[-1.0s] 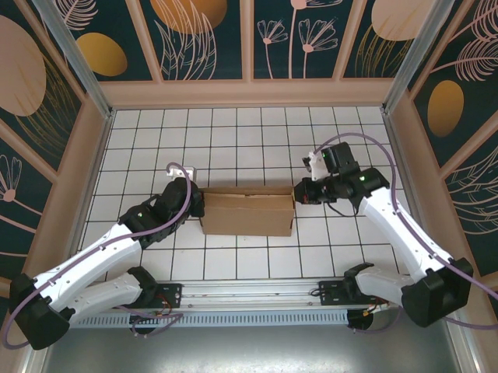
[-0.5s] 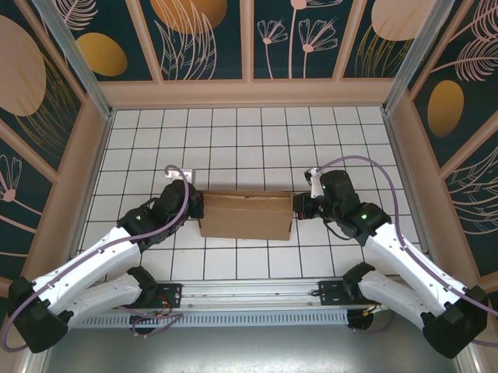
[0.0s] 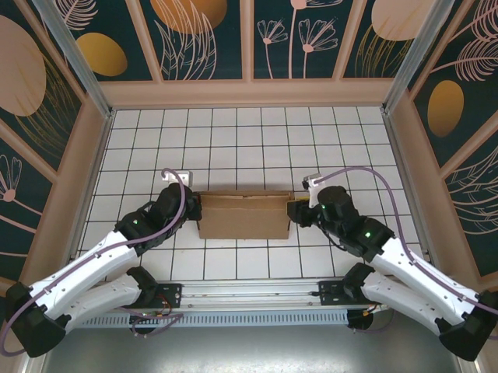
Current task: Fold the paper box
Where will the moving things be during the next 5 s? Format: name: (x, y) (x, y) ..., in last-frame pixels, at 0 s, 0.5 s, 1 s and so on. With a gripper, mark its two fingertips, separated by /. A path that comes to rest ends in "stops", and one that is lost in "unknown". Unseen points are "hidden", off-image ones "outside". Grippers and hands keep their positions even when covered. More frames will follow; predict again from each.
brown cardboard box: (244, 215) (244, 217) (244, 219) (244, 218) (243, 218) (242, 218) (242, 218) (243, 217) (245, 215) (248, 212) (251, 208)
robot's right gripper: (288, 203)/(297, 200) (284, 180)/(286, 179) (265, 196)/(265, 196) (263, 203)/(263, 203) (262, 205)/(262, 205) (258, 208)/(258, 208) (257, 210)/(261, 208) (277, 201)/(280, 200) (277, 204)/(288, 201) (241, 209)/(252, 187) (239, 215)/(242, 200)

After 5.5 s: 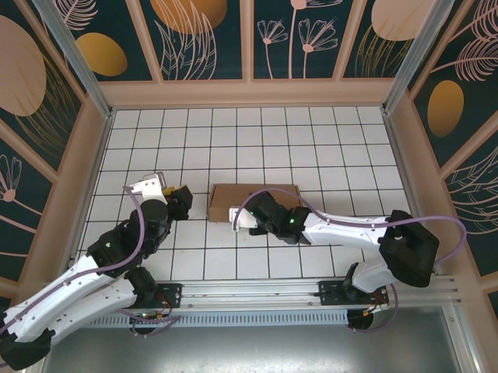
brown cardboard box: (254, 204) (253, 207) (253, 207) (253, 197) (253, 171) (251, 166) stops
robot's left gripper: (174, 188)/(186, 186) (195, 192)/(209, 190) (205, 205)/(217, 203) (211, 202)/(216, 200) (212, 172)/(219, 170) (200, 164)/(220, 160) (146, 160)/(177, 157) (122, 180)/(150, 172) (133, 171)/(160, 166) stops
robot's right gripper: (251, 220)/(251, 199) (245, 229)/(252, 205) (289, 197)/(299, 197) (289, 199)/(295, 201) (287, 167)/(292, 169) (281, 160)/(302, 168) (303, 160)/(332, 154) (340, 180)/(368, 184) (336, 164)/(361, 166) stops

